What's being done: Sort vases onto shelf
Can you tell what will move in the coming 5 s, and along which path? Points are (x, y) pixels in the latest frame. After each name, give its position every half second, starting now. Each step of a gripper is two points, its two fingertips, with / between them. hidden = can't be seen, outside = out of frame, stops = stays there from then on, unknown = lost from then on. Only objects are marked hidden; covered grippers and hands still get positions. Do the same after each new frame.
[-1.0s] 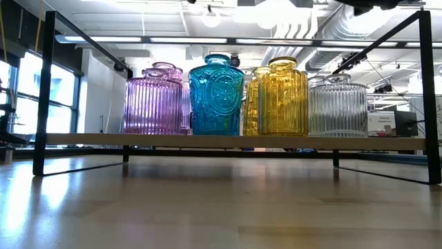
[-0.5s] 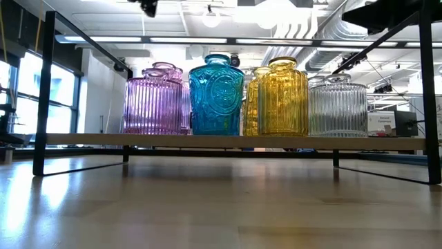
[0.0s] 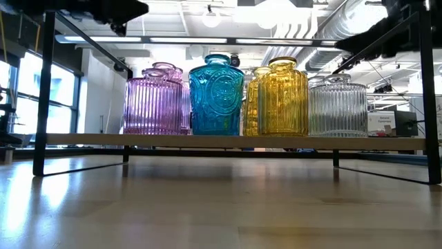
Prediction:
robot's left gripper: (149, 7)/(149, 7) (129, 32)/(129, 32) (118, 54)/(118, 54) (119, 63)/(119, 63) (120, 65)/(120, 65) (123, 76)/(123, 76) stops
robot's right gripper: (335, 43)/(335, 43) (342, 53)/(342, 53) (343, 65)/(343, 65) (339, 66)/(339, 66) (335, 72)/(335, 72) stops

